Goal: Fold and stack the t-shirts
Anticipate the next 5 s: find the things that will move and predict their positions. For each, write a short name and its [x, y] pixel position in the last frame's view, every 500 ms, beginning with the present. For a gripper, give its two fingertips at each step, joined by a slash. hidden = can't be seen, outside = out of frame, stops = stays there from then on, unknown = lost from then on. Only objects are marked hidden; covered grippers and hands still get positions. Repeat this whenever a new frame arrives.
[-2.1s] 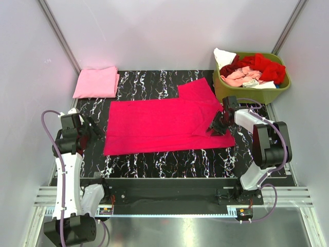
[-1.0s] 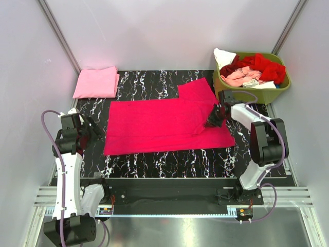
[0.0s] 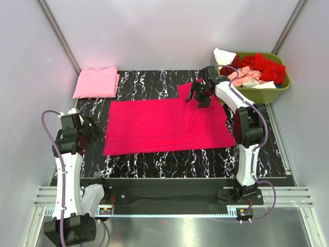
crimson t-shirt: [172, 122] [172, 122] [172, 122] [172, 122] [172, 122] [172, 128] [172, 132] stops
robot's left gripper: [92, 141]/[104, 132] [101, 144]/[111, 136] [107, 154]/[118, 145] [106, 157]/[114, 149] [108, 148]/[108, 148] [103, 150]/[104, 149] [95, 161]/[108, 148] [91, 147]/[106, 138] stops
robot's right gripper: [186, 103]/[197, 107] [210, 128]/[223, 135] [221, 143]/[231, 152] [224, 141]/[231, 147] [229, 143]/[229, 143] [232, 143]/[232, 143] [226, 138]/[238, 152] [204, 79]/[219, 87] [190, 84]/[203, 86] [194, 90]/[203, 91] [198, 91]/[198, 91]

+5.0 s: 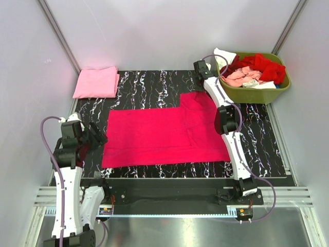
crimson t-shirt: [173, 133] [172, 134] [170, 135] [170, 135] [170, 135] [169, 137] [168, 140] [169, 142] [169, 143] [170, 145] [171, 146]
robot's left gripper: [92, 146]/[106, 137] [98, 121]/[106, 115] [107, 112]/[113, 107] [110, 112]/[116, 108] [113, 111]/[113, 111] [108, 111]/[108, 111] [103, 118]/[103, 118] [110, 119]/[110, 119] [106, 122]/[106, 122] [100, 133]/[104, 132] [98, 135]/[108, 130]
robot's right gripper: [198, 92]/[198, 92] [196, 90]/[196, 90] [191, 103]/[191, 103] [193, 104]/[193, 104] [193, 105]/[193, 105] [204, 101]/[204, 101] [217, 113]/[217, 113] [227, 115]/[227, 115] [227, 123]/[227, 123] [225, 130]/[236, 133] [212, 129]/[227, 134]

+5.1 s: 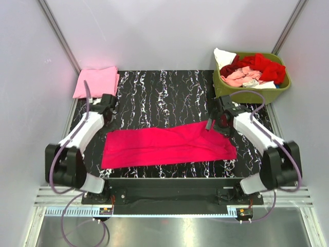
crimson t-shirt: [171, 146] [168, 141] [162, 126] [168, 128] [168, 129] [168, 129] [168, 129] [168, 129] [167, 128] [164, 127] [161, 126]
robot's left gripper: [102, 134]/[111, 131] [112, 144]/[119, 141] [127, 152]/[134, 149] [160, 185]/[169, 183] [158, 160]/[168, 158] [150, 105]/[158, 103] [146, 95]/[153, 93] [153, 96]/[158, 94] [155, 95]/[155, 95] [140, 96]/[145, 92] [125, 105]/[134, 100]
robot's right gripper: [209, 131]/[224, 136] [198, 125]/[211, 129] [175, 89]/[185, 95] [169, 77]/[176, 84] [168, 70]/[176, 78] [197, 65]/[210, 72] [212, 124]/[226, 129] [214, 135]/[229, 140] [213, 136]/[228, 141] [208, 139]/[223, 144] [194, 157]/[207, 161]

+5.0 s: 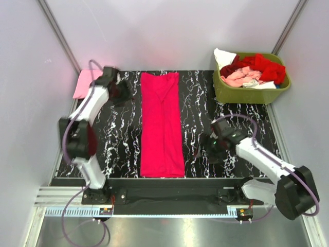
crimson t-shirt: [161, 126] [161, 126] [161, 126] [161, 126] [161, 125] [161, 119] [161, 110] stops
robot's left gripper: [125, 105]/[134, 100] [130, 156]/[139, 152] [133, 166]/[142, 163] [141, 172]/[146, 170] [145, 172]/[145, 172] [149, 147]/[149, 147] [144, 119]/[144, 119] [144, 110]/[144, 110] [145, 111]/[145, 111] [138, 102]/[144, 100] [137, 109]/[142, 107]
robot's right gripper: [194, 157]/[207, 161] [181, 169]/[188, 172] [181, 170]/[181, 170] [181, 170]/[181, 170] [184, 170]/[184, 170] [182, 144]/[182, 144] [182, 116]/[182, 116] [181, 105]/[181, 105] [180, 107]/[180, 107] [179, 97]/[185, 101] [183, 101]/[185, 102]

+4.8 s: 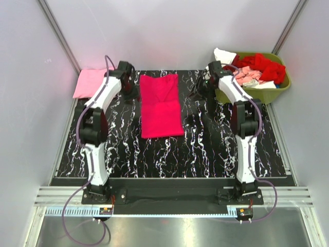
robot's left gripper: [133, 104]/[139, 102] [144, 125]/[149, 124] [144, 135]/[149, 134] [142, 138]/[147, 137] [135, 128]/[145, 125] [133, 140]/[142, 137] [134, 139]/[142, 135] [136, 140]/[143, 137] [136, 142]/[143, 138] [139, 138]/[145, 135] [144, 136]/[144, 136]
robot's right gripper: [187, 98]/[191, 101] [177, 109]/[178, 109] [173, 106]/[173, 106] [170, 100]/[173, 105] [176, 95]/[185, 103] [188, 133]/[196, 138] [183, 130]/[190, 134] [182, 131]/[186, 133] [183, 133]/[183, 133] stops

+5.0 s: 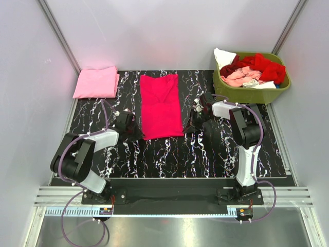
crimson t-shirt: [161, 108] [163, 118] [164, 127] [164, 120] [165, 116] [166, 112] [165, 109] stops
robot's left gripper: [144, 136]/[144, 136] [152, 146]/[152, 146] [147, 157]/[147, 156] [149, 135]/[150, 135] [144, 120]/[144, 119] [142, 106]/[143, 106] [140, 100]/[141, 100] [130, 97]/[137, 91] [133, 103]/[141, 98] [136, 107]/[144, 102] [141, 107]/[147, 104]
robot's right gripper: [183, 133]/[183, 133] [188, 140]/[188, 140] [194, 148]/[194, 148] [190, 122]/[190, 122] [185, 102]/[185, 102] [182, 88]/[182, 88] [178, 83]/[178, 83] [173, 76]/[179, 86] [183, 102]/[193, 110] [172, 140]/[182, 144] [170, 138]/[180, 142]

